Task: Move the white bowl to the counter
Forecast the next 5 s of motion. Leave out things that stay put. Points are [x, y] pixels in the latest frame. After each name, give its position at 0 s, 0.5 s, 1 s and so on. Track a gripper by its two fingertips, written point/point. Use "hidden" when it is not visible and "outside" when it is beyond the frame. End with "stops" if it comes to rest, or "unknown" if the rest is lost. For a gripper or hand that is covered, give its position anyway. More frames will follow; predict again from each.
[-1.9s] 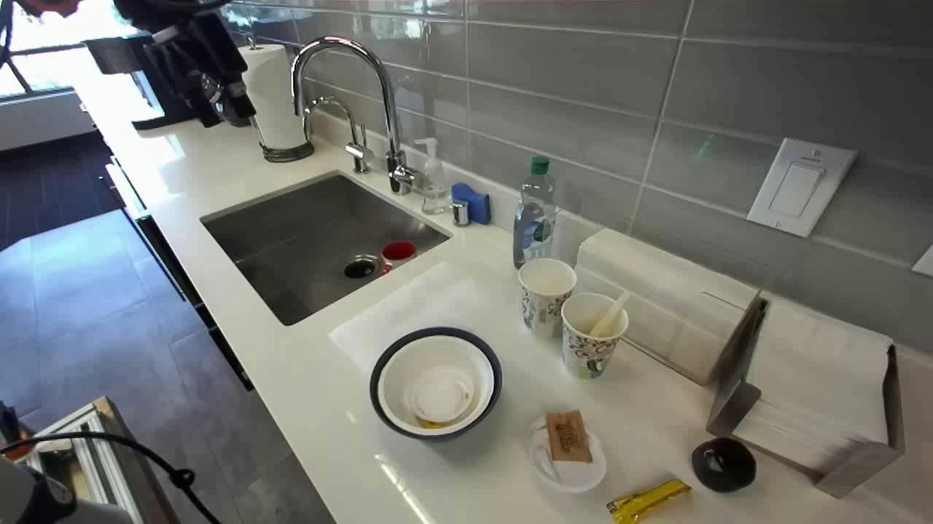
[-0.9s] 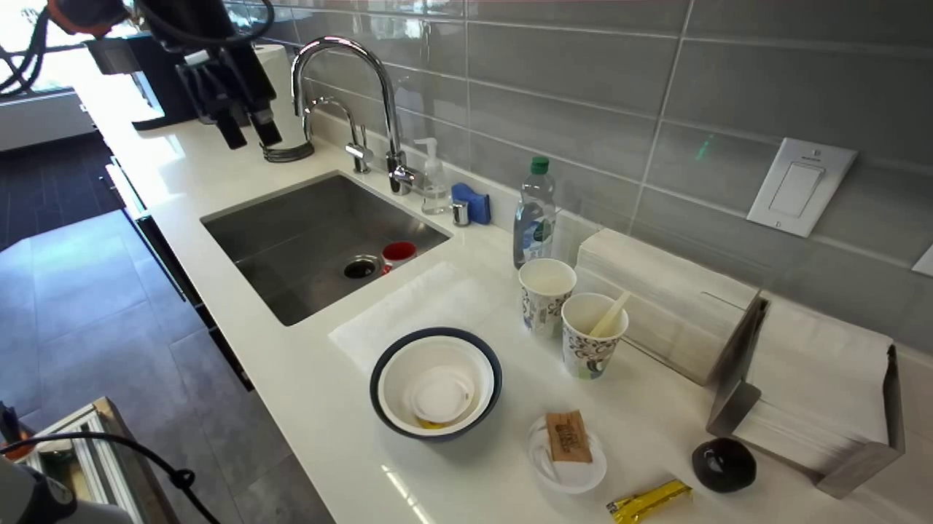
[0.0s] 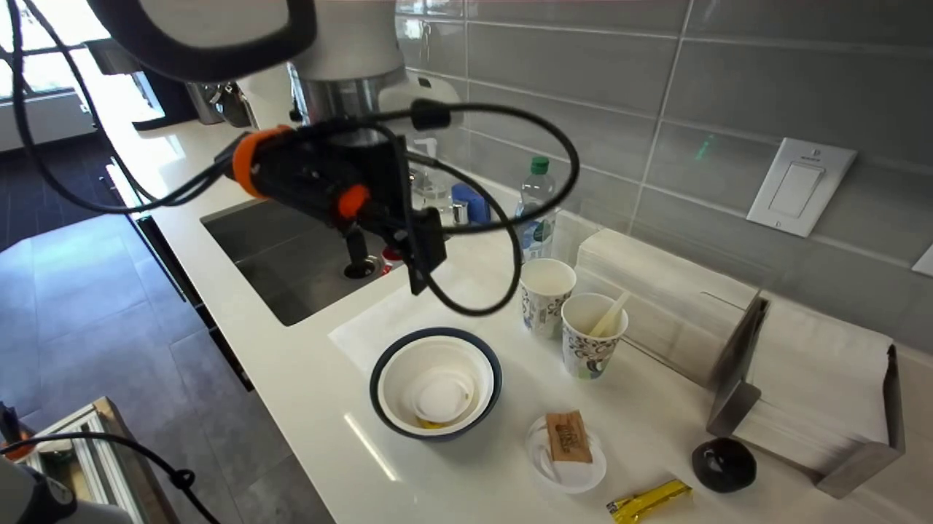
white bowl: [436, 384] [436, 384] [436, 384] [436, 384] [436, 384] [435, 384] [442, 386] [450, 387] [461, 386] [474, 384] [470, 377]
dark blue bowl: [436, 386] [436, 386] [436, 386] [436, 386] [436, 386] [435, 386] [440, 388] [445, 390] [454, 391] [467, 391] [465, 391]
gripper: [419, 290]/[364, 263] [425, 330]/[372, 296] [440, 343]/[388, 309] [488, 395]/[438, 358] [508, 433]/[458, 396] [515, 446]/[465, 410] [537, 447]/[484, 414] [552, 437]/[496, 409] [544, 424]/[507, 407] [529, 410]/[518, 405] [512, 391]/[507, 389]

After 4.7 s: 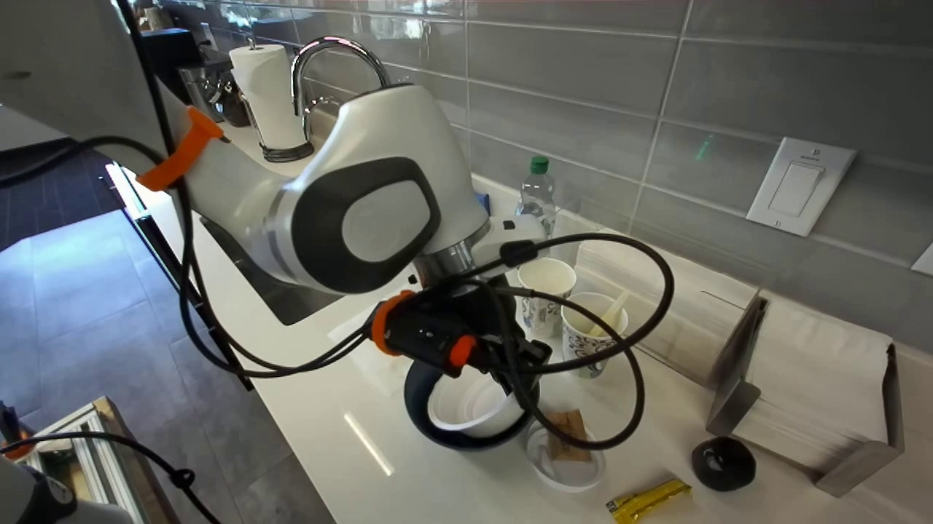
white bowl: [478, 383] [466, 374] [454, 366] [457, 351] [490, 341] hidden hidden hidden hidden hidden [727, 523]
dark blue bowl: [471, 392] [462, 390] [454, 389] stops
gripper: [528, 403]/[519, 399] [497, 389]/[495, 388] [477, 404]/[475, 403] [490, 407]/[488, 405] [537, 410]/[537, 406] [598, 438]/[598, 434] [672, 510]/[673, 506] outside outside outside/[741, 518] [619, 445]/[661, 377]

